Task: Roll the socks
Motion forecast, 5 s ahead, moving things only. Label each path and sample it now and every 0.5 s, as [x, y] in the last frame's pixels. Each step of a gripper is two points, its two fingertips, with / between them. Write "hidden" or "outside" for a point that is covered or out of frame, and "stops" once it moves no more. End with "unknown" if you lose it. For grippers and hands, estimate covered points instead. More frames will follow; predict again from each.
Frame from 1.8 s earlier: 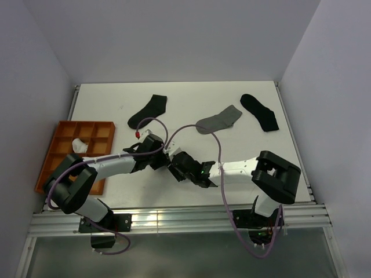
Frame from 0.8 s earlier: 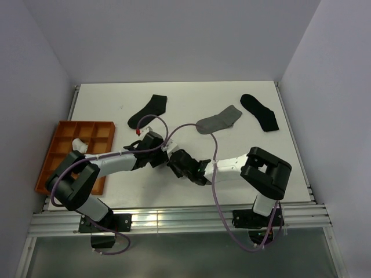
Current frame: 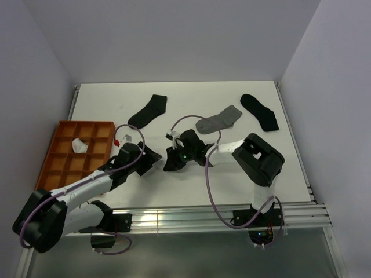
robot's left gripper: [152, 165]/[161, 156] [148, 171]/[156, 161] [152, 166]/[158, 158] [157, 162]/[161, 157] [161, 159]/[165, 155] [162, 159]/[166, 155] [161, 160]/[167, 155] [159, 163]/[167, 157] [159, 164]/[165, 159] [164, 158]/[169, 154] [163, 157]/[168, 154]
robot's right gripper: [165, 170]/[167, 168] [162, 170]/[164, 170] [161, 170]/[163, 171] [162, 169]/[164, 170] [164, 165]/[168, 167] [166, 160]/[173, 158] [168, 161]/[168, 161] [168, 161]/[168, 161] [166, 162]/[166, 162] [168, 157]/[172, 158] [188, 150]/[197, 149]

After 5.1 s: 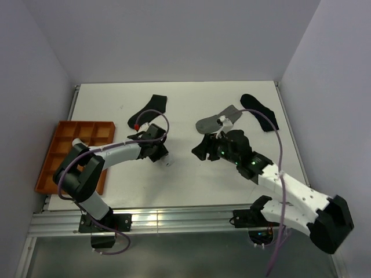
white sock: [167, 160] [143, 141] [115, 125] [108, 133] [102, 141] [99, 146] stops
robot's left gripper: [161, 157]/[166, 154] [138, 138]/[144, 134] [109, 122]/[113, 118] [100, 140]/[104, 135] [97, 141]/[101, 137] [92, 147]/[96, 142] [94, 148]/[98, 144] [96, 151]/[100, 146] [94, 152]/[100, 146] [83, 144]/[93, 133] [78, 139]/[95, 125]
robot's right gripper: [192, 150]/[202, 148] [203, 151]/[216, 149] [201, 155]/[215, 151] [201, 155]/[215, 151] [201, 155]/[215, 151] [201, 156]/[215, 151] [201, 156]/[215, 152] [201, 156]/[214, 152] [201, 157]/[214, 153] [200, 146]/[214, 143] [200, 128]/[211, 128]

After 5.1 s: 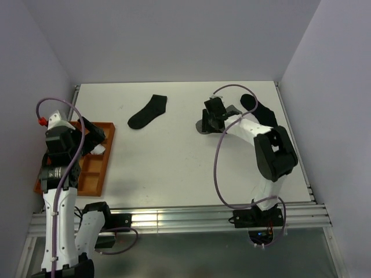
grey sock: [220, 120] [210, 123] [181, 142] [186, 147] [191, 152] [196, 157] [201, 153] [206, 149] [211, 144] [204, 146] [193, 154]
robot's left gripper: [84, 142]/[101, 130] [97, 148]/[114, 138] [99, 145]/[115, 136] [103, 146]/[118, 137] stops
robot's right gripper: [205, 130]/[214, 130] [202, 128]/[208, 128] [172, 154]/[178, 152] [187, 129]/[193, 129] [199, 129]/[205, 130] [199, 167]/[206, 167] [175, 153]/[181, 151] [186, 137]/[191, 136] [208, 128]/[214, 129] [210, 156]/[216, 157] [178, 167]/[184, 166]

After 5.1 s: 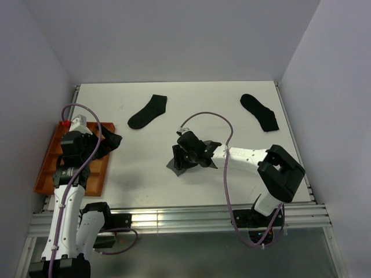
grey sock: [189, 157] [192, 157] [193, 157] [187, 159] [181, 161] [180, 161] [181, 161] [183, 160] [184, 160] [181, 159] [179, 159]
robot's left gripper: [105, 145]/[120, 137] [105, 146]/[120, 137] [111, 147]/[125, 138] [135, 164]/[148, 154] [146, 174]/[158, 163] [153, 175]/[163, 165] [161, 173]/[163, 171] [162, 171]/[162, 171] [161, 171]/[161, 171] [160, 171]/[160, 171] [155, 169]/[155, 169]
robot's right gripper: [175, 167]/[183, 165] [172, 175]/[180, 168] [174, 172]/[178, 168] [170, 171]/[170, 171] [168, 175]/[168, 175] [167, 178]/[167, 178] [168, 176]/[168, 176] [164, 177]/[170, 172] [164, 184]/[170, 177] [167, 176]/[168, 176] [165, 174]/[165, 174]

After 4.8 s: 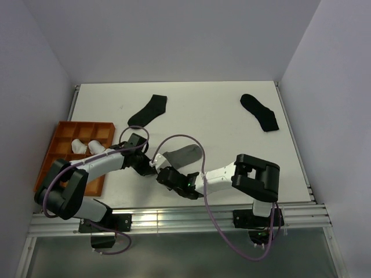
robot's left gripper: [156, 171]/[156, 171] [155, 167]/[157, 165] [150, 165]/[155, 158] [158, 175]/[162, 171] [163, 170]/[165, 168] [165, 168]/[166, 167] [165, 167]/[167, 166] [165, 167]/[167, 166] [161, 167]/[163, 166] [150, 174]/[158, 165] [156, 173]/[162, 166]
robot's right gripper: [166, 176]/[166, 176] [166, 174]/[166, 174] [171, 175]/[171, 175] [172, 174]/[172, 174] [172, 174]/[172, 174] [171, 170]/[176, 170] [171, 168]/[176, 164] [172, 173]/[176, 169] [172, 170]/[172, 170] [173, 172]/[173, 172] [170, 176]/[170, 176]

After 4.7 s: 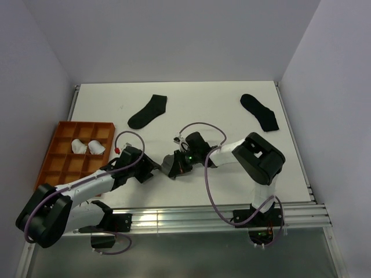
robot's left gripper: [152, 174]/[159, 166] [159, 171]/[164, 166] [163, 169]/[163, 169] [163, 169]/[163, 169] [163, 169]/[163, 169] [163, 169]/[163, 169] [152, 173]/[152, 173] [148, 169]/[154, 161] [153, 176]/[159, 170] [159, 175]/[164, 170] [163, 173]/[164, 172]
robot's right gripper: [170, 176]/[170, 176] [170, 176]/[170, 176] [172, 175]/[173, 174] [166, 172]/[172, 167] [167, 178]/[171, 173] [166, 178]/[167, 177] [165, 178]/[165, 178] [167, 181]/[167, 181] [172, 179]/[172, 179] stops

